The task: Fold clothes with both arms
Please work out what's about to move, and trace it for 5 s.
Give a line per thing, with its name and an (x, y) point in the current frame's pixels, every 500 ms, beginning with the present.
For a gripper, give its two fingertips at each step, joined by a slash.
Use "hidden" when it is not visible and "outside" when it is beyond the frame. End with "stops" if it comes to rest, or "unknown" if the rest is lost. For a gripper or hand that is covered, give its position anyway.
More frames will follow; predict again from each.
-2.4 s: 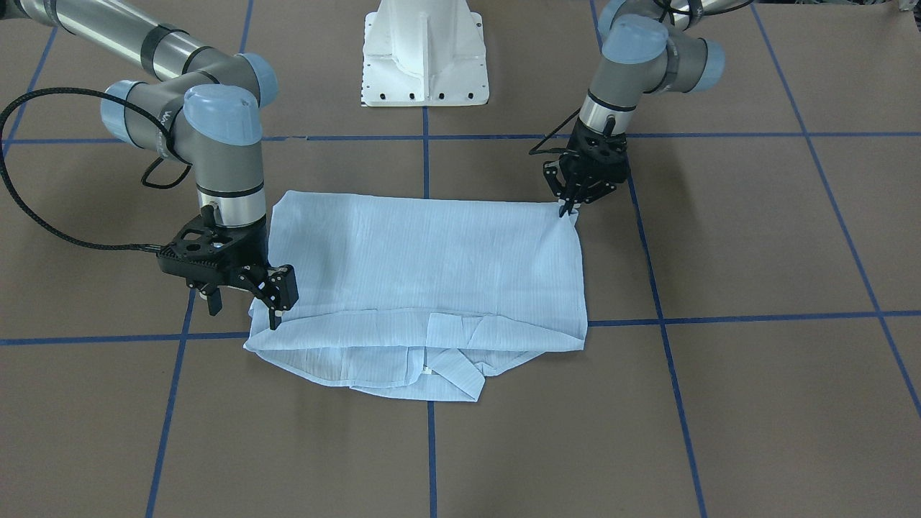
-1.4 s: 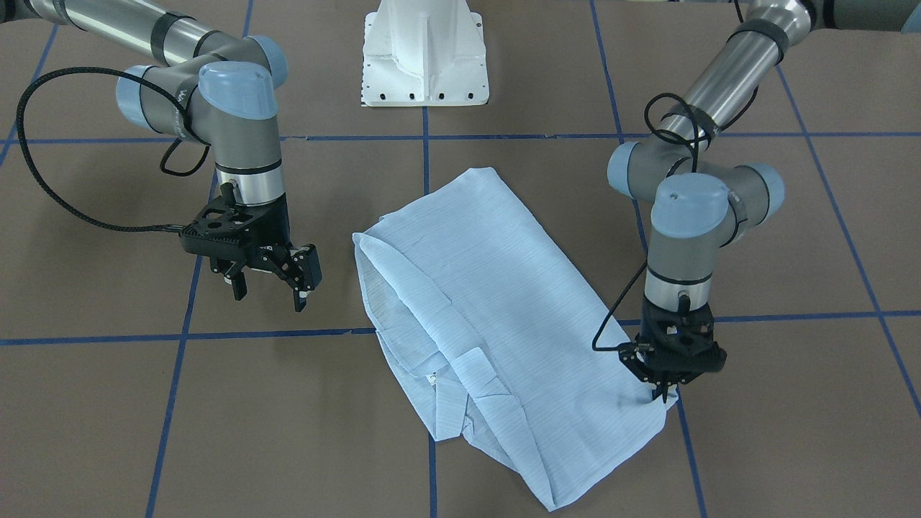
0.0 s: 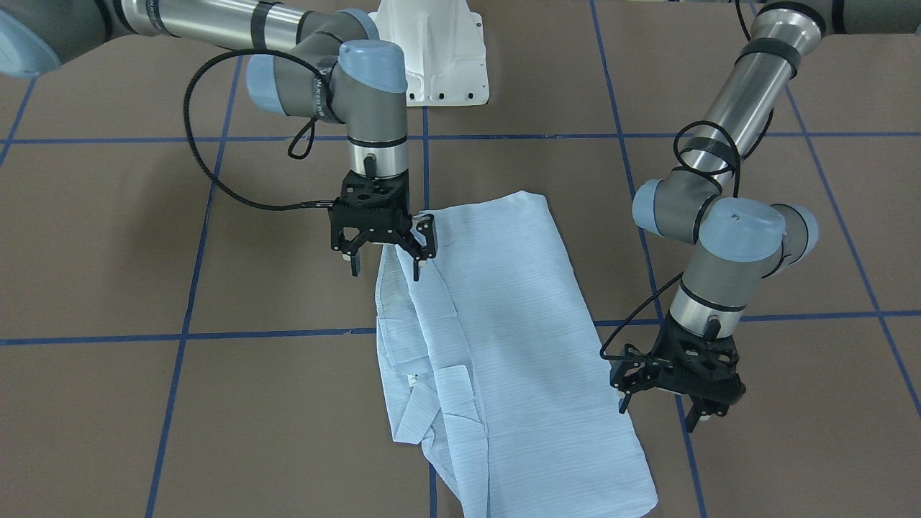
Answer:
robot's left gripper: (684, 428)/(623, 410) (688, 417)/(627, 400) (689, 416)/(629, 399) (691, 414)/(631, 397) (690, 414)/(630, 397) (688, 414)/(629, 396) (686, 413)/(627, 395) (677, 408)/(619, 391) (673, 406)/(615, 389) (658, 369)/(604, 351) (599, 260)/(551, 249)
robot's right gripper: (413, 279)/(358, 275) (435, 246)/(388, 254) (425, 235)/(391, 246) (416, 238)/(397, 245) (412, 240)/(400, 244) (406, 242)/(404, 243) (398, 250)/(398, 250) (348, 253)/(348, 253) (357, 252)/(340, 253) (393, 252)/(342, 252) (388, 266)/(333, 262)

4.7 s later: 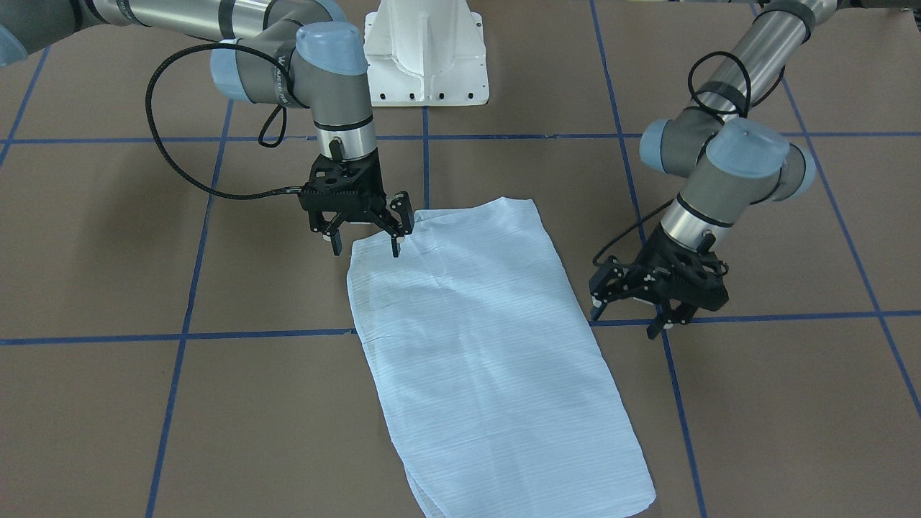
robot's left gripper: (646, 335)/(594, 318) (582, 242)/(536, 235) (552, 220)/(508, 217) (544, 215)/(504, 212) (529, 216)/(522, 216) (540, 217)/(539, 217) stops
robot's right gripper: (395, 256)/(341, 254) (385, 268)/(331, 264) (382, 271)/(327, 266) (381, 271)/(327, 266) (381, 271)/(326, 267) (396, 260)/(345, 253) (436, 231)/(401, 215) (455, 224)/(423, 206) (452, 224)/(429, 210) (450, 223)/(435, 214) (448, 224)/(435, 216)

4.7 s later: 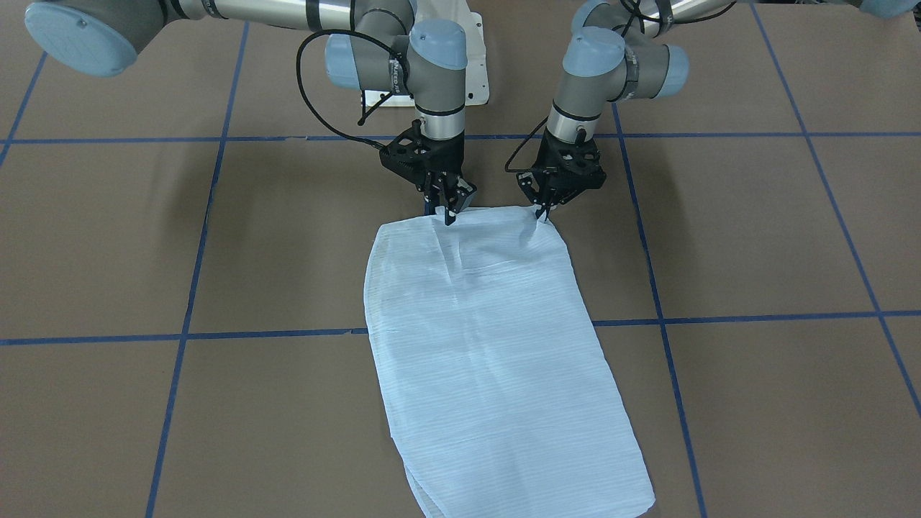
light blue shirt: (495, 363) (495, 363) (491, 356) (476, 334) (464, 294) (453, 244) (460, 252) (469, 270) (478, 289) (481, 299) (486, 303)
robot's left gripper: (541, 219)/(540, 219) (541, 219)/(540, 219) (532, 213)/(531, 212) (504, 185)/(502, 185) (474, 111)/(472, 110) (472, 77)/(471, 76) (502, 126)/(501, 126) (537, 189)/(535, 189) (571, 252)/(570, 252) (596, 301)/(595, 301) (619, 312)/(590, 311)
robot's right gripper: (450, 223)/(435, 214) (446, 224)/(436, 218) (439, 223)/(439, 223) (400, 204)/(400, 204) (387, 133)/(386, 133) (394, 104)/(394, 103) (419, 152)/(419, 152) (455, 237)/(455, 237) (489, 310)/(489, 310) (494, 337)/(494, 337) (533, 334)/(507, 329)

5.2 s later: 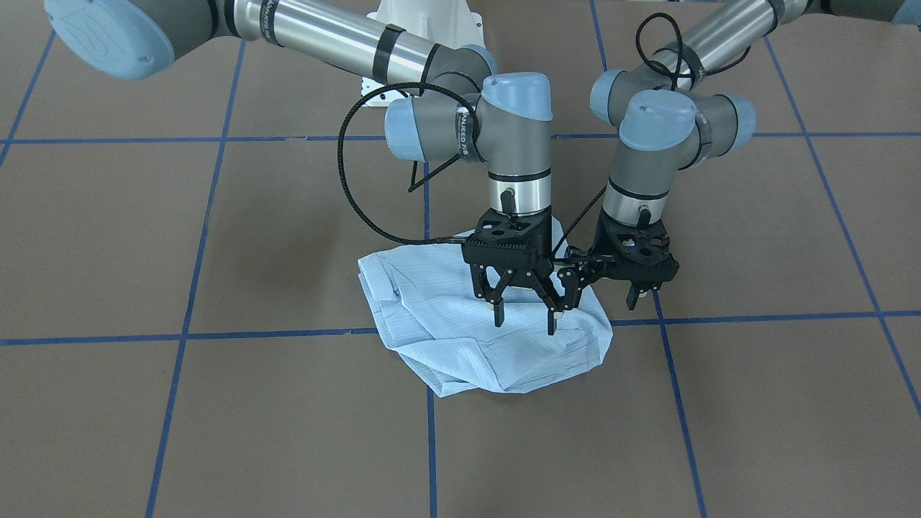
light blue shirt: (488, 305) (488, 305) (501, 312) (543, 334) (548, 337) (549, 338) (549, 338) (547, 337) (541, 334) (498, 310) (455, 287)
robot's left gripper: (626, 307)/(578, 305) (626, 310)/(573, 309) (616, 341)/(576, 339) (656, 379)/(654, 379) (689, 388)/(665, 385) (726, 380)/(665, 369) stops
robot's right gripper: (547, 333)/(504, 326) (506, 342)/(445, 338) (481, 350)/(420, 347) (481, 350)/(419, 347) (474, 347)/(416, 339) (440, 314)/(400, 296) (439, 303)/(406, 284) (446, 308)/(428, 298) (427, 296)/(425, 295) (368, 237)/(366, 236) (356, 201)/(350, 200)

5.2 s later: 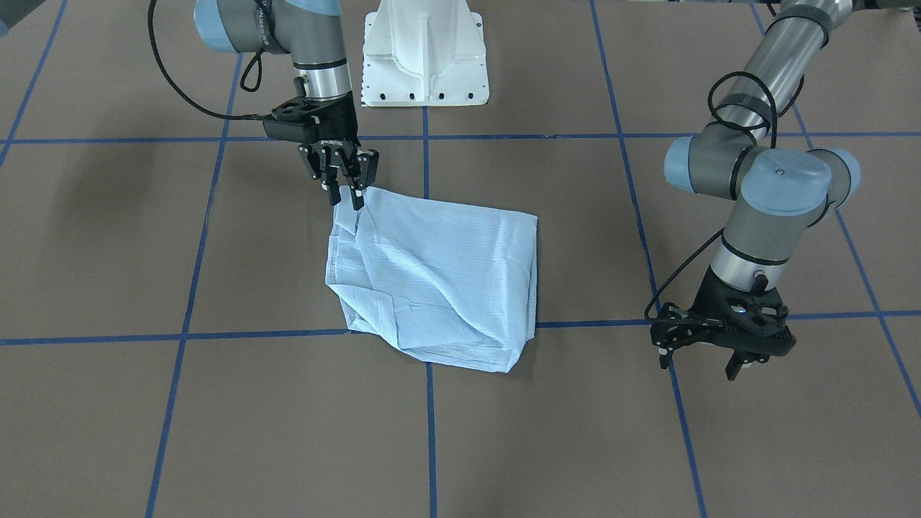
robot's left gripper: (726, 376)/(665, 365) (729, 368)/(669, 357) (731, 364)/(671, 355) (734, 362)/(674, 353) (733, 362)/(673, 353) (732, 362)/(672, 353) (730, 359)/(670, 349) (750, 311)/(689, 296) (895, 265)/(819, 246) outside outside
robot's right gripper: (359, 209)/(341, 205) (403, 263)/(353, 255) (418, 311)/(363, 307) (404, 325)/(351, 324) (390, 331)/(336, 333) (334, 366)/(276, 371) (314, 380)/(250, 389) (217, 357)/(147, 368) (44, 301)/outside outside outside

